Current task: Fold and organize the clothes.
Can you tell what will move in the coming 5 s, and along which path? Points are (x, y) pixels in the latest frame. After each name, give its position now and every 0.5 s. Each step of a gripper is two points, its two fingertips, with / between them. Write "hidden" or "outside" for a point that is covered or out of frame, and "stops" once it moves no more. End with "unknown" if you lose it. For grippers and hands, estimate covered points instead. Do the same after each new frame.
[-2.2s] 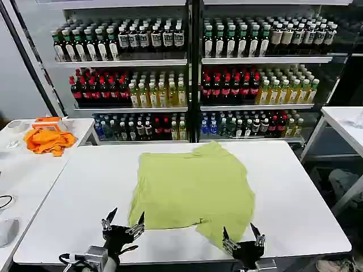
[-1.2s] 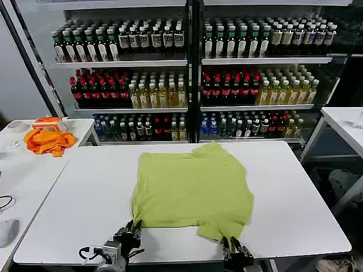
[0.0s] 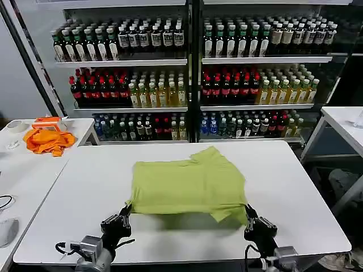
light green T-shirt: (189, 186) (189, 183) (189, 184) (189, 184) (189, 184) (190, 185) (191, 188) (192, 203) (192, 209) stops
robot's left gripper: (132, 207)/(132, 207) (137, 201)/(137, 201) (130, 195)/(148, 200) (124, 201)/(144, 204) (135, 204)/(136, 204) (137, 206)/(138, 206) (137, 211)/(138, 211) (132, 225)/(143, 226) (113, 228)/(136, 231) (113, 202)/(133, 204) (124, 185)/(142, 187)
robot's right gripper: (239, 197)/(239, 197) (230, 186)/(230, 186) (215, 192)/(234, 185) (222, 199)/(241, 194) (233, 207)/(233, 207) (234, 211)/(234, 211) (237, 216)/(237, 216) (230, 233)/(250, 227) (236, 217)/(258, 212) (226, 185)/(245, 182) (212, 172)/(229, 170)

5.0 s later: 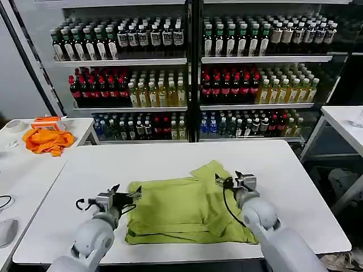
light green T-shirt: (192, 209) (191, 209) (188, 207) (187, 206) (188, 210) (188, 214) (188, 217) (188, 217) (188, 217) (189, 217) (162, 217)
robot's left gripper: (124, 185)/(142, 187) (132, 186)/(133, 186) (133, 188)/(133, 188) (130, 184)/(131, 184) (130, 183)/(131, 183) (132, 198)/(133, 199) (123, 206)/(142, 210) (120, 208)/(141, 209) (133, 218)/(133, 218) (135, 220)/(136, 220) (105, 212)/(105, 211)
robot's right gripper: (212, 172)/(229, 170) (212, 168)/(212, 168) (212, 169)/(212, 169) (215, 166)/(215, 166) (221, 163)/(221, 163) (228, 179)/(228, 179) (223, 201)/(241, 198) (224, 206)/(243, 203) (225, 210)/(244, 207) (226, 211)/(245, 208) (227, 208)/(246, 205)

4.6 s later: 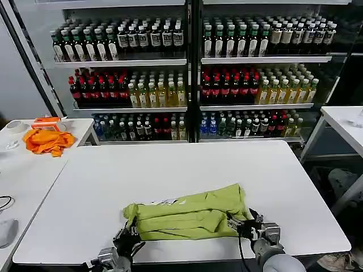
light green T-shirt: (189, 217) (155, 217) (151, 215) (148, 214) (149, 215) (151, 215) (154, 214) (157, 214) (124, 211) (81, 207) (90, 201)
robot's left gripper: (135, 220)/(135, 220) (91, 208)/(91, 208) (92, 189)/(92, 189) (140, 196)/(155, 190) (161, 203)/(178, 200) (119, 207)/(137, 201) (132, 213)/(132, 213) (134, 211)/(134, 211) (127, 202)/(127, 202) (64, 189)/(64, 189) (94, 185)/(94, 185)

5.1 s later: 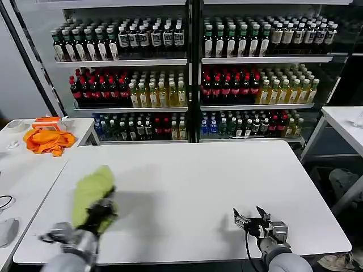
light green T-shirt: (94, 200) (155, 202) (164, 204) (170, 205) (170, 205) (169, 205) (183, 200) (189, 196) stops
robot's left gripper: (113, 189)/(113, 188) (178, 196)/(194, 200) (191, 191)/(211, 197) (144, 190)/(164, 190) (113, 196)/(134, 192) (107, 198)/(128, 195) (106, 199)/(128, 196) (109, 199)/(131, 197) (110, 198)/(134, 197) (105, 200)/(129, 199) (99, 200)/(124, 200)
robot's right gripper: (233, 208)/(253, 206) (236, 207)/(255, 206) (227, 198)/(246, 196) (199, 197)/(216, 196) (197, 199)/(197, 199) (196, 197)/(196, 197) (208, 184)/(208, 184) (211, 174)/(228, 172) (229, 184)/(250, 181) (239, 187)/(262, 184) (241, 189)/(264, 185)

